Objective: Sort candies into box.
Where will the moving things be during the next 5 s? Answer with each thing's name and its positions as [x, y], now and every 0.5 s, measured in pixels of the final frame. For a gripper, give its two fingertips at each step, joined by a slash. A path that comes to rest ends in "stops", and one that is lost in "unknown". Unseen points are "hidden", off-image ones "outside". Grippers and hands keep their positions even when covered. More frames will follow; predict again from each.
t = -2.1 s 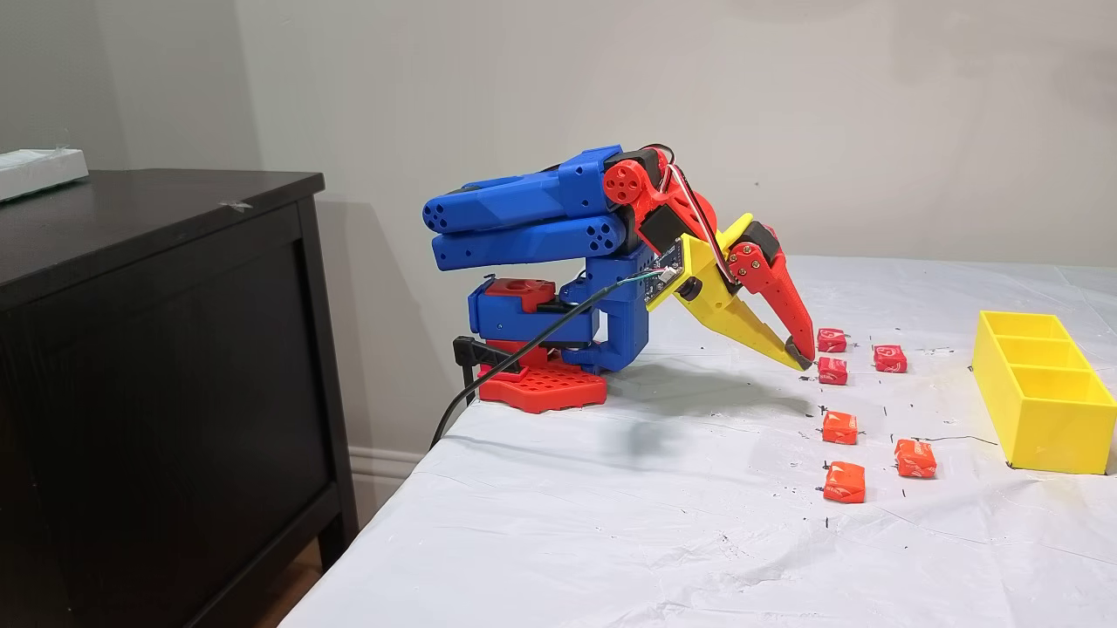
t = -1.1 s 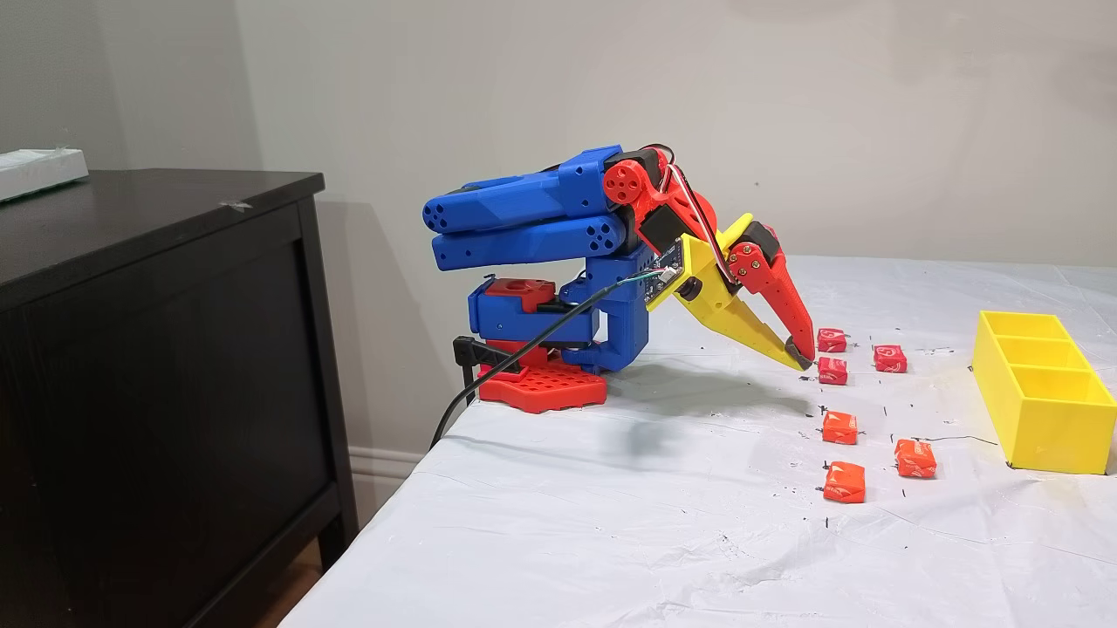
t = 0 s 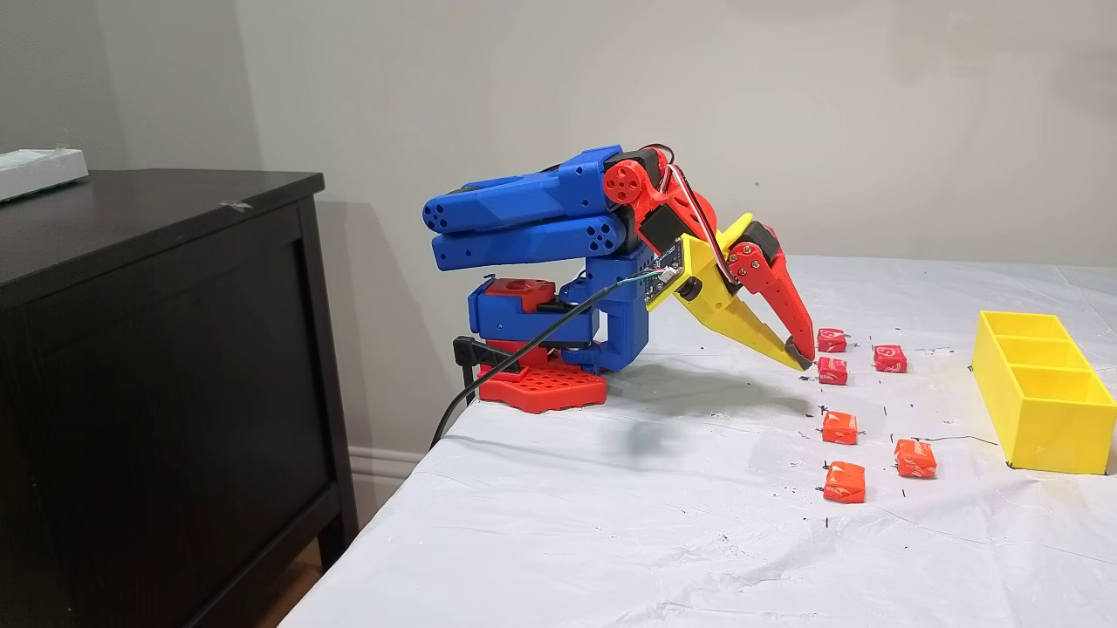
yellow and red gripper: [803, 370]/[810, 365] [798, 373]/[807, 368] [787, 327]/[795, 323] [782, 287]/[792, 284] [786, 277]/[797, 275] [790, 291]/[843, 286] [793, 306]/[876, 296] [809, 317]/[889, 305] [806, 335]/[883, 325] [802, 348]/[871, 343] [812, 341]/[847, 335]

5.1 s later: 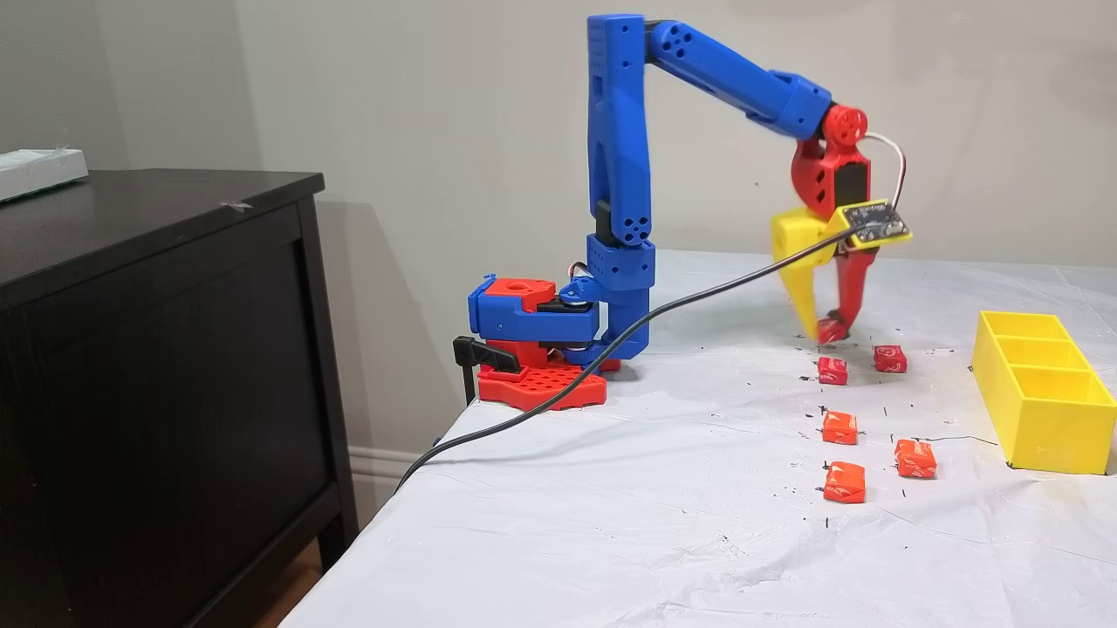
red wrapped candy: [831, 330] [932, 261] [998, 264] [1012, 286] hidden hidden hidden hidden hidden hidden hidden
yellow and red gripper: [815, 338]/[841, 333] [919, 275]/[949, 261] [985, 277]/[1017, 263] [998, 298]/[1031, 286] [981, 300]/[1009, 289] [952, 299]/[972, 292] [923, 298]/[935, 295] [893, 316]/[951, 308] [878, 329]/[947, 322] [866, 342]/[937, 337] [855, 354]/[927, 352]

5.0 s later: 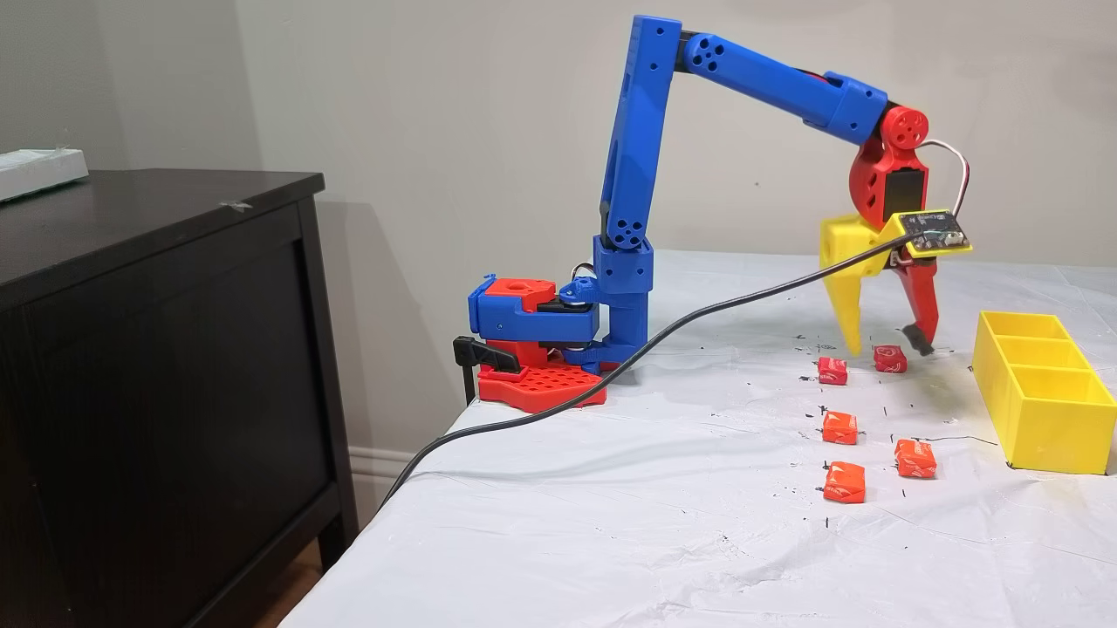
red wrapped candy: [890, 358] [899, 343] [909, 328] [951, 295] [1028, 257] [1036, 293] [1037, 309] hidden hidden hidden hidden
yellow and red gripper: [855, 354]/[927, 352] [871, 345]/[927, 342] [887, 337]/[927, 331] [935, 309]/[966, 300] [1015, 274]/[1048, 262] [1022, 310]/[1055, 299] [1023, 326]/[1056, 316] [1023, 325]/[1083, 311] [1012, 319]/[1084, 306] [956, 322]/[969, 320] [838, 335]/[866, 333]

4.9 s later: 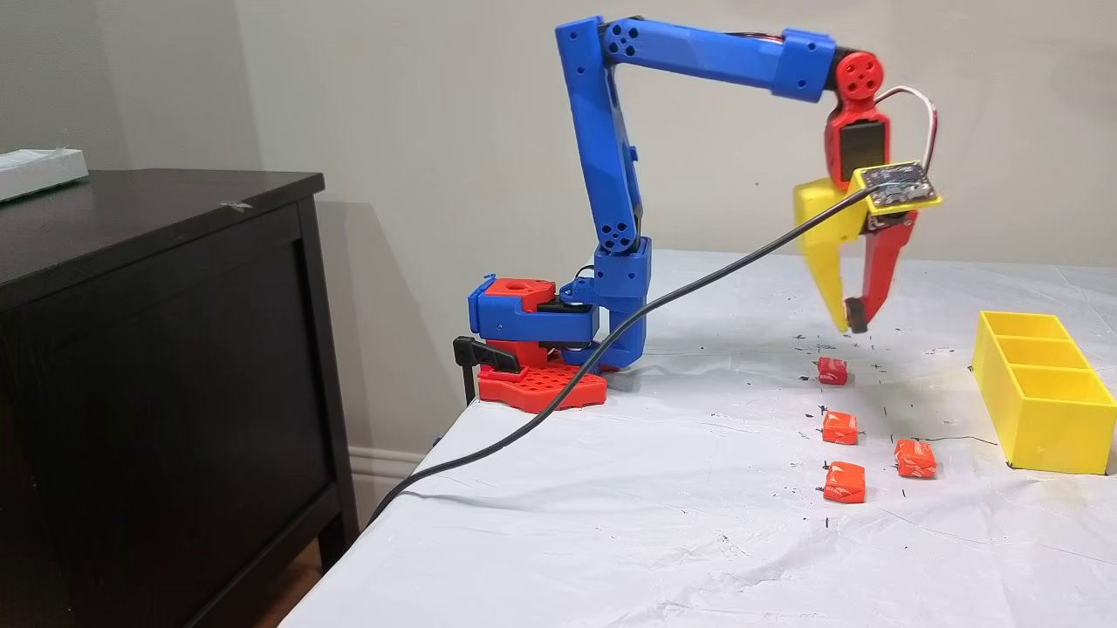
red wrapped candy: [833, 372] [833, 372] [833, 372] [833, 372] [835, 368] [850, 349] [962, 297] [1023, 329] [1037, 360] hidden hidden
yellow and red gripper: [845, 333]/[860, 331] [812, 344]/[888, 338] [809, 359]/[885, 354] [806, 375]/[881, 370] [813, 375]/[875, 374] [831, 356]/[862, 352] [944, 311]/[981, 300] [1006, 344]/[1046, 334] [1019, 376]/[1061, 366] stops

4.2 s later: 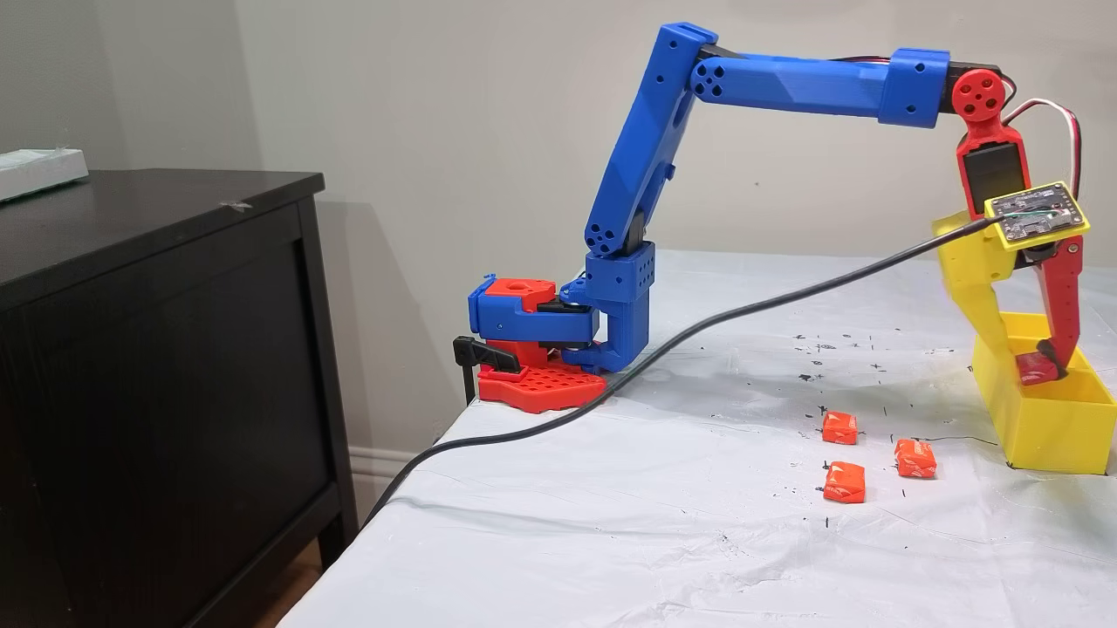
yellow and red gripper: [1017, 382]/[1059, 373] [1022, 378]/[1055, 371] [1027, 374]/[1051, 369] [1031, 370]/[1047, 366] [946, 358]/[962, 354] [860, 380]/[874, 379] [828, 388]/[848, 387] [814, 392]/[874, 391] [808, 405]/[897, 404] [803, 419]/[894, 421] [804, 432]/[892, 436]

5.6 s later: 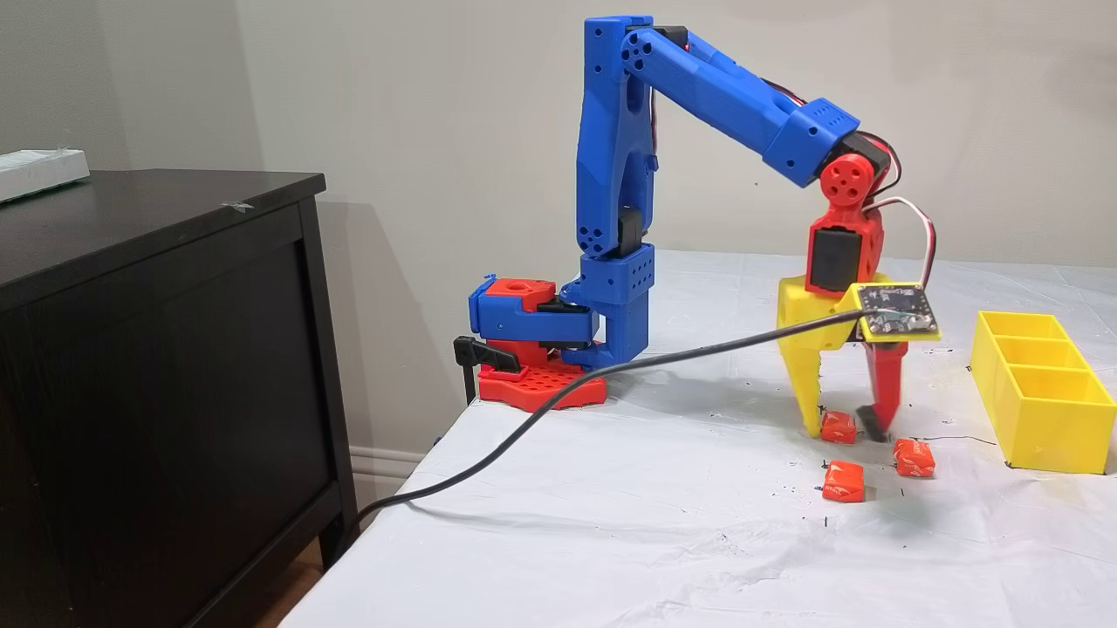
orange wrapped candy: [840, 427] [842, 404] [912, 322] [972, 269] [999, 269] [1009, 286] [1011, 295] hidden hidden hidden hidden
yellow and red gripper: [813, 436]/[878, 440] [821, 413]/[865, 412] [895, 334]/[931, 323] [956, 283]/[993, 268] [983, 282]/[1020, 269] [995, 298]/[1030, 288] [996, 304]/[1034, 293] [995, 300]/[1046, 287] [986, 293]/[1000, 290] [946, 334]/[960, 331] [916, 379]/[932, 377]

